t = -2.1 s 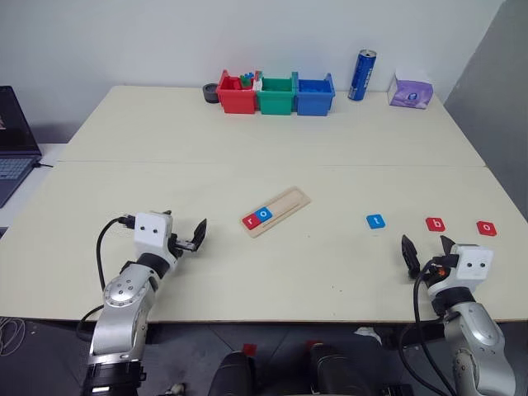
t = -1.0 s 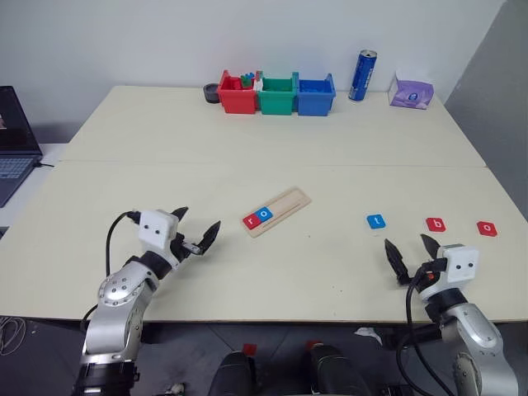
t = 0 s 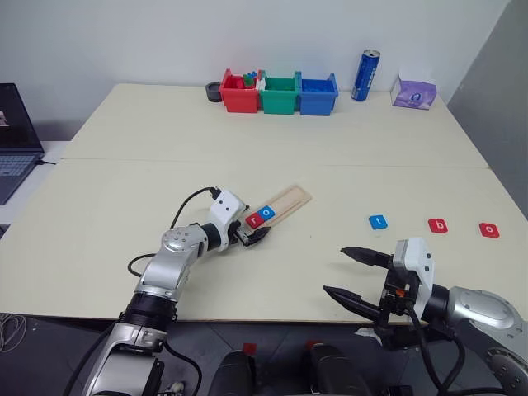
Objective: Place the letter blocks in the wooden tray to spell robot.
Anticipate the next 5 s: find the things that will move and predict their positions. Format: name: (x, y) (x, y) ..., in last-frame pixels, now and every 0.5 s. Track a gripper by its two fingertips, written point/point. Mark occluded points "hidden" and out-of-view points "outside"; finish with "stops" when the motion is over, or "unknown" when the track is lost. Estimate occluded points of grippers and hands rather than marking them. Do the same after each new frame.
wooden tray: (276, 212) (277, 211) (278, 211) (279, 212) (304, 244) (328, 264) (332, 265) stops
red letter r block: (255, 220) (257, 221) (257, 221) (256, 222) (274, 246) (294, 261) (299, 261) stops
blue letter o block: (266, 213) (268, 213) (269, 213) (268, 215) (289, 243) (311, 260) (315, 261) stops
left gripper: (249, 206)/(271, 227) (252, 208)/(273, 228) (254, 209)/(274, 229) (253, 212)/(273, 231) (276, 234)/(286, 261) (300, 248)/(303, 279) (303, 244)/(306, 276) (300, 236)/(304, 271) (289, 223)/(294, 260) (281, 232)/(281, 271) (274, 244)/(272, 285)
right gripper: (323, 286)/(340, 250) (321, 287)/(337, 249) (319, 287)/(335, 249) (320, 289)/(335, 250) (346, 299)/(362, 261) (365, 308)/(382, 271) (378, 287)/(401, 256) (396, 249)/(427, 226) (416, 228)/(453, 222) (424, 225)/(454, 219) (428, 226)/(448, 223)

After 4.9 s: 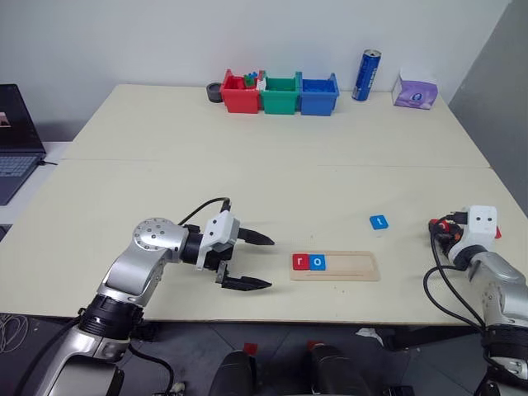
red letter b block: (439, 226) (426, 244) (412, 261) (406, 267) (405, 267) (386, 263) (343, 256) (336, 261) stops
right gripper: (431, 224)/(450, 221) (417, 237)/(444, 231) (404, 251)/(438, 241) (398, 270)/(423, 248) (398, 281)/(408, 254) (385, 273)/(389, 256) (344, 266)/(345, 247) (338, 270)/(337, 252) (337, 272)/(335, 253) (336, 270)/(334, 245) (334, 266)/(332, 230)

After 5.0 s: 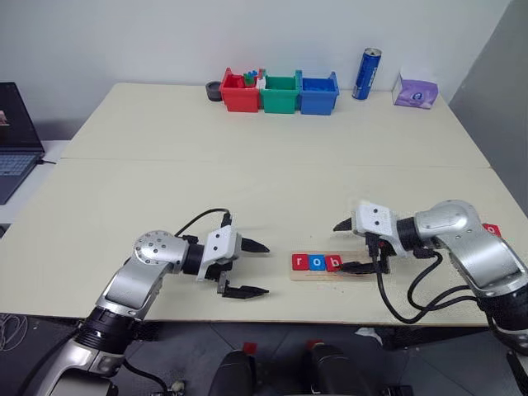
red letter o block: (488, 229) (488, 229) (488, 229) (488, 229) (488, 229) (488, 229) (484, 225) (491, 239) (398, 257) stops
left gripper: (271, 251)/(269, 291) (271, 251)/(269, 291) (271, 250)/(270, 290) (269, 250)/(268, 290) (268, 249)/(268, 289) (276, 243)/(276, 283) (276, 242)/(277, 282) (276, 243)/(276, 283) (275, 243)/(275, 284) stops
right gripper: (334, 266)/(332, 230) (328, 280)/(337, 243) (319, 314)/(327, 274) (320, 304)/(329, 267) (352, 240)/(375, 217) (464, 221)/(493, 212) (470, 219)/(498, 221) (474, 233)/(501, 238) (387, 252)/(410, 255) (385, 234)/(422, 231) (381, 276)/(397, 246)

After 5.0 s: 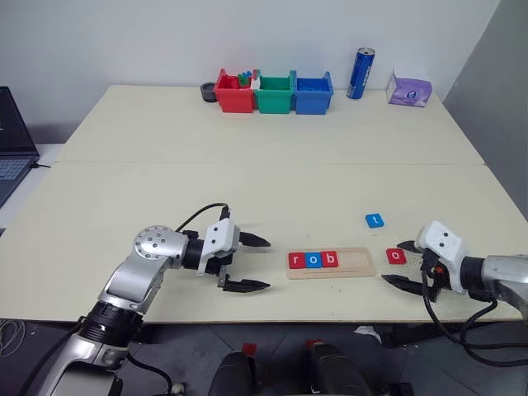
red letter o block: (397, 257) (397, 257) (390, 257) (355, 257) (348, 261) stops
right gripper: (381, 276)/(397, 246) (391, 275)/(398, 246) (390, 266)/(395, 249) (356, 267)/(358, 248) (351, 270)/(350, 251) (354, 269)/(352, 250) (353, 273)/(350, 244) (355, 266)/(354, 231) (363, 242)/(379, 214) (370, 222)/(397, 208) (366, 223)/(385, 212)

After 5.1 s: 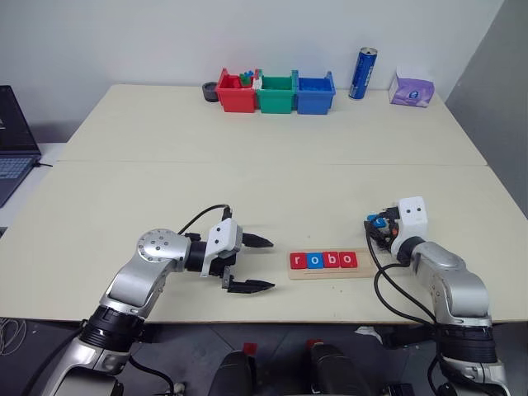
blue letter t block: (376, 221) (394, 235) (400, 269) (402, 271) (402, 271) (402, 270) (399, 268) (377, 258) (369, 259) (366, 259) (363, 259)
right gripper: (365, 223)/(384, 213) (386, 238)/(403, 227) (390, 270)/(408, 260) (387, 265)/(414, 256) (391, 276)/(414, 250) (397, 286)/(407, 256) (393, 277)/(398, 257) (375, 267)/(376, 248) (366, 268)/(366, 249) (365, 268)/(364, 249) (364, 266)/(364, 245)

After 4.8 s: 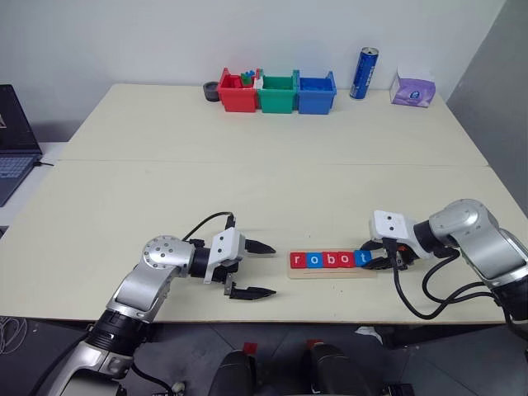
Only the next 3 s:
right gripper: (361, 266)/(361, 248) (370, 266)/(372, 239) (376, 258)/(377, 249) (370, 254)/(371, 252) (367, 253)/(368, 251) (370, 254)/(371, 246) (370, 260)/(372, 242)

